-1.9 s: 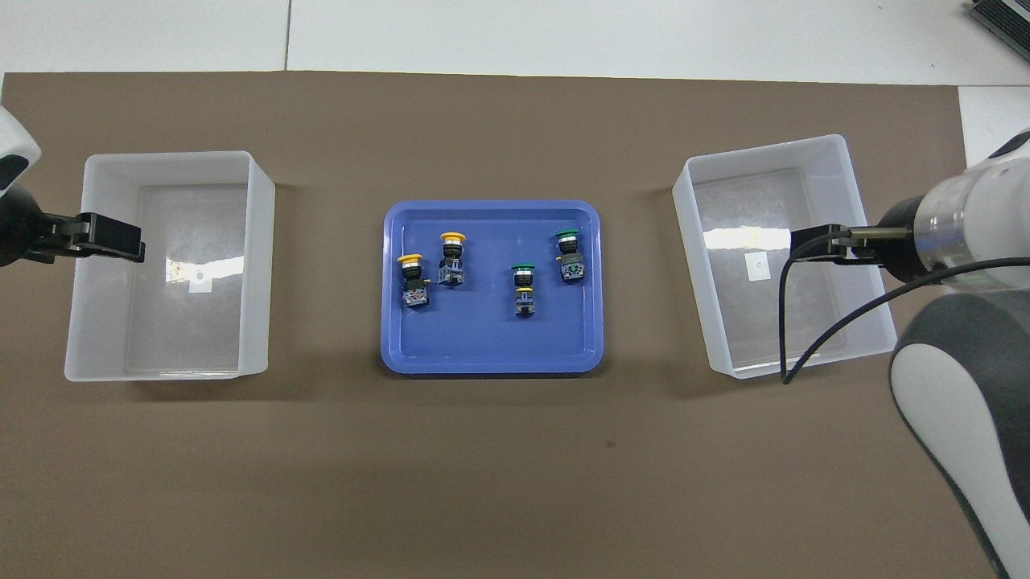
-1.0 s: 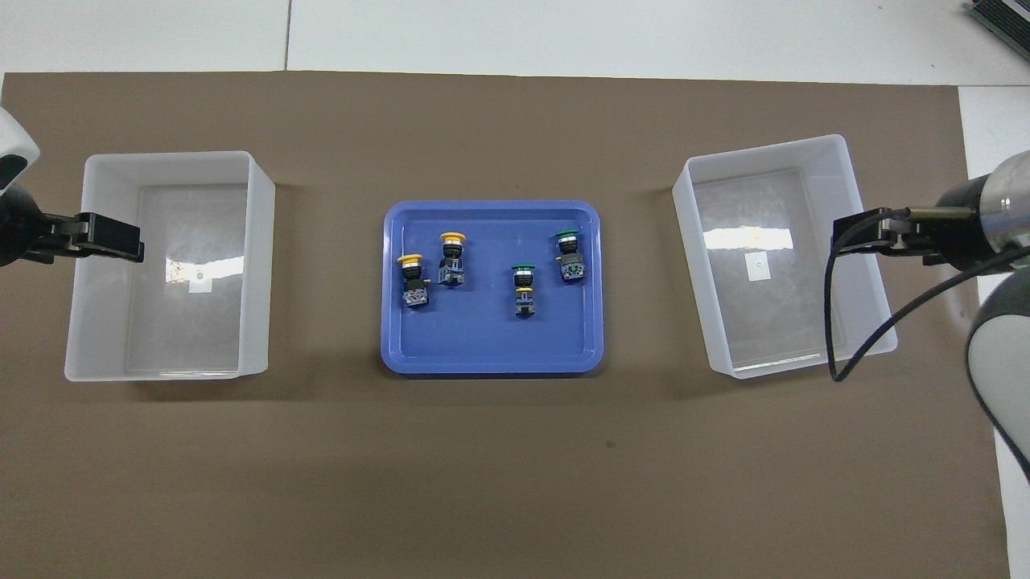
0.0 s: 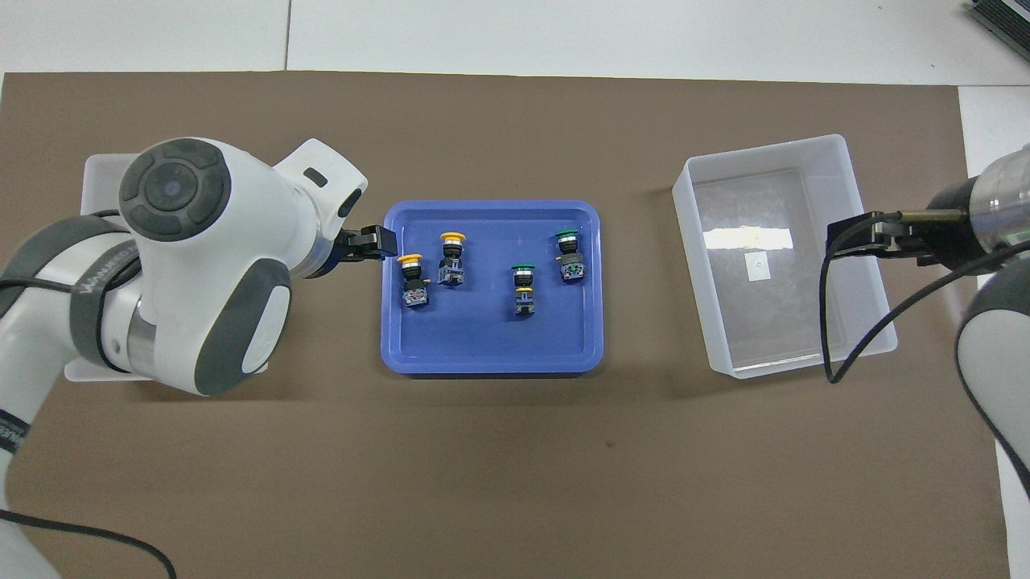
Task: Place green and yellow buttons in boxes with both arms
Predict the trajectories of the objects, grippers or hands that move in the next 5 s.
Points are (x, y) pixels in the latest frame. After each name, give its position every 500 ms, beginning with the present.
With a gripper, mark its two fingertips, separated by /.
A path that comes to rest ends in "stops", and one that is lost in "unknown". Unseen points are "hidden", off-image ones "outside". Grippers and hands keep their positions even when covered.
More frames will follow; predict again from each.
yellow push button: (414, 280) (414, 280) (414, 280) (414, 280) hidden hidden (419, 277) (397, 254) (327, 212) (228, 203) (195, 215)
robot's left gripper: (372, 252)/(303, 259) (399, 253)/(336, 263) (435, 269)/(378, 277) (438, 272)/(383, 280) (449, 274)/(400, 282) (436, 270)/(405, 276) (429, 270)/(409, 273) (414, 247)/(394, 252) (332, 194)/(310, 200) (239, 186)/(216, 189) (196, 199)/(172, 201)

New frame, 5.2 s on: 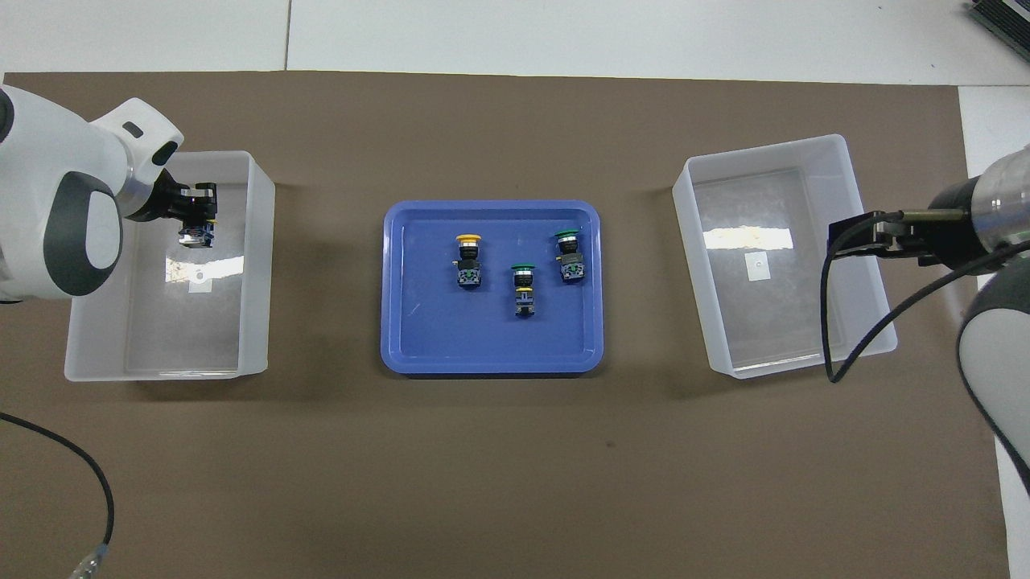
yellow push button: (196, 222) (216, 242) (227, 248) hidden hidden hidden (232, 251) (232, 251) (232, 251) (232, 251) hidden
yellow push button: (468, 261) (468, 261) (468, 261) (468, 261) (468, 261) (468, 261) (468, 261) (471, 263) (469, 263) (459, 257) (398, 221)
robot's left gripper: (207, 209)/(185, 211) (231, 237)/(210, 239) (235, 233)/(195, 235) (228, 201)/(182, 202) (346, 209)/(303, 214) (434, 236)/(395, 242) (469, 240)/(434, 247) (474, 235)/(441, 241) (472, 245)/(445, 251) (463, 242)/(442, 246) (413, 197)/(391, 204)
robot's right gripper: (917, 258)/(832, 252) (917, 258)/(832, 252) (917, 258)/(832, 252) (917, 258)/(832, 252) (839, 234)/(759, 232) (677, 227)/(608, 225) (615, 253)/(552, 255) (606, 248)/(547, 255) (592, 239)/(536, 248) (576, 241)/(537, 248) (567, 241)/(548, 244)

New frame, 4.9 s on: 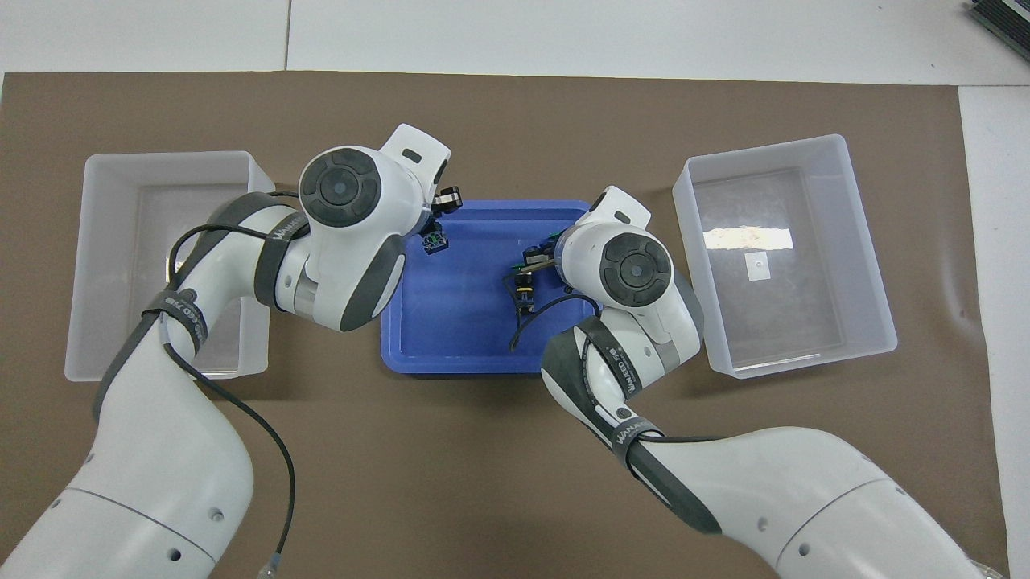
yellow push button: (430, 230) (287, 188) (150, 188) (150, 201) (162, 234) (175, 215) (175, 206) stops
green push button: (565, 257) (587, 238) (689, 213) (757, 211) (763, 222) (755, 227) stops
robot's left gripper: (434, 208)/(411, 215) (293, 166)/(270, 176) (154, 161)/(130, 169) (164, 193)/(139, 197) (174, 215)/(150, 218) (173, 205)/(139, 208) (171, 193)/(124, 193) (167, 204)/(115, 203) (161, 208)/(106, 205) (150, 207)/(69, 203) (160, 199)/(80, 195)
robot's right gripper: (569, 243)/(543, 248) (600, 222)/(580, 225) (720, 197)/(698, 197) (781, 207)/(760, 208) (766, 211)/(747, 212) (758, 216)/(737, 217) (796, 193)/(735, 199) (739, 200)/(676, 205) (632, 219)/(567, 226) (570, 245)/(511, 253) (559, 260)/(502, 269)

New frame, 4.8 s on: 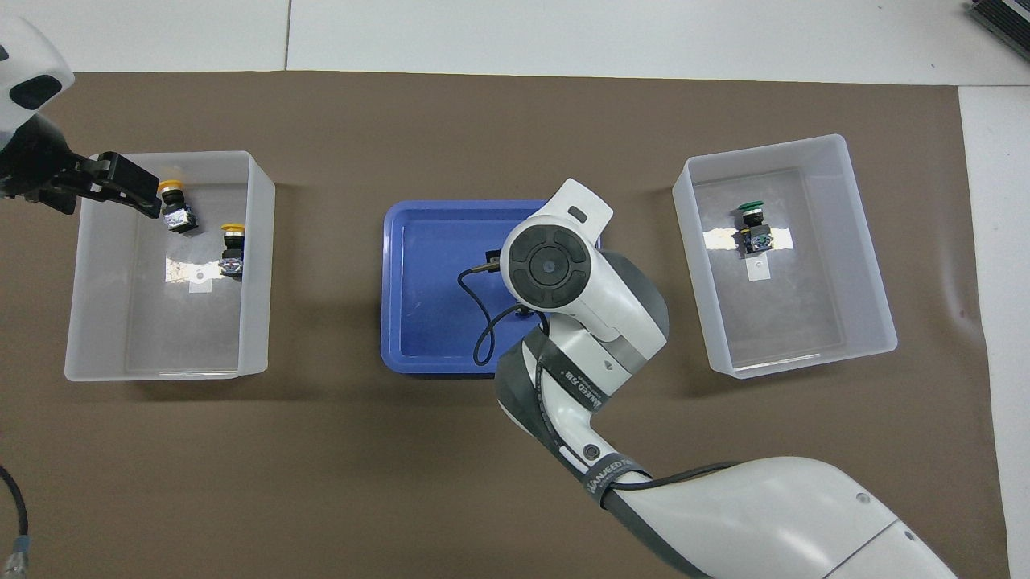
green push button with yellow band: (523, 289) hidden hidden hidden (708, 214) (739, 212) (772, 214) stops
robot's right gripper: (562, 251)/(505, 259) (551, 280)/(496, 287) (529, 280)/(510, 281) (608, 236)/(586, 236) (704, 212)/(681, 215) (787, 215)/(767, 221) (787, 214)/(768, 220) (787, 208)/(766, 213) (808, 197)/(750, 209) (824, 227)/(755, 227) (868, 249)/(790, 245)

